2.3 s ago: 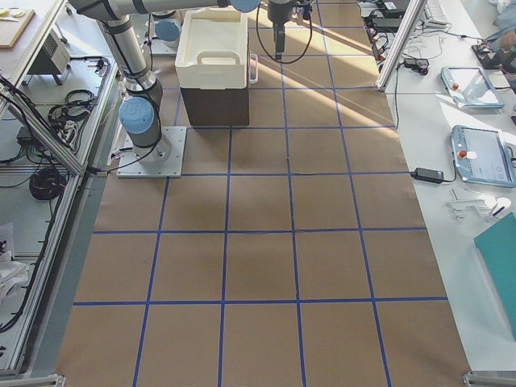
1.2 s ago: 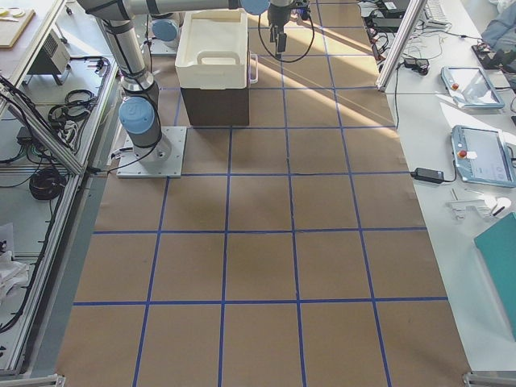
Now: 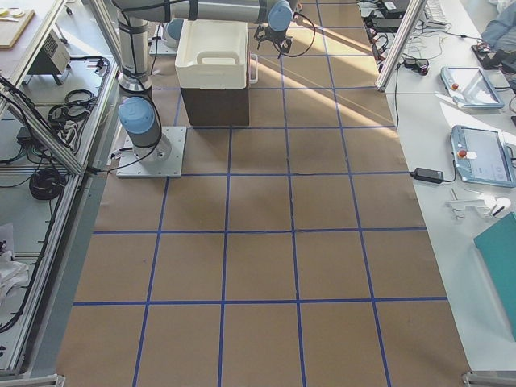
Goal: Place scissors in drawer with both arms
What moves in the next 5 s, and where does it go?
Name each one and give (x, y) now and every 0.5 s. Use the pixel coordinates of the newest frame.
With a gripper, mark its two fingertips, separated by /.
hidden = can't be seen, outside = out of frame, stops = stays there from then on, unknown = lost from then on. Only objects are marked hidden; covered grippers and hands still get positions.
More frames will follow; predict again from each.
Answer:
wooden drawer with white handle: (230, 73) (230, 73) (230, 73) (230, 73) (230, 73) (230, 73) (231, 73) (240, 73) (252, 73) (263, 73) (267, 74)
right gripper: (258, 49)/(279, 58) (258, 63)/(279, 68) (258, 65)/(279, 71) (258, 67)/(277, 74) (253, 70)/(271, 77) (254, 70)/(269, 77) (255, 71)/(267, 77) (264, 72)/(274, 77) (276, 73)/(286, 77) (287, 74)/(297, 77) (291, 75)/(301, 77)

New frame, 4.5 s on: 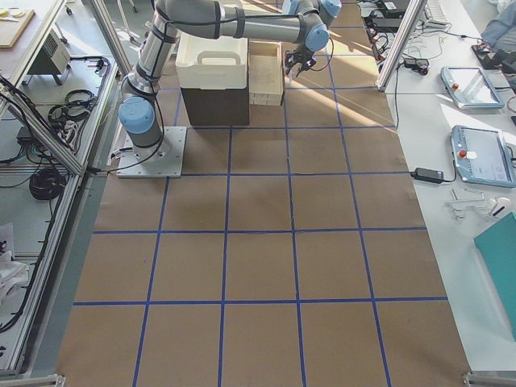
orange-handled scissors: hidden hidden hidden hidden hidden hidden hidden (274, 42) (270, 51) (268, 58) (268, 63)
right gripper: (287, 74)/(297, 77) (291, 75)/(300, 77) (294, 75)/(304, 77) (297, 73)/(307, 74) (289, 66)/(304, 69) (278, 58)/(300, 65) (271, 54)/(285, 63) (266, 51)/(268, 62) (275, 49)/(276, 59) (280, 48)/(280, 57) (279, 48)/(279, 57)

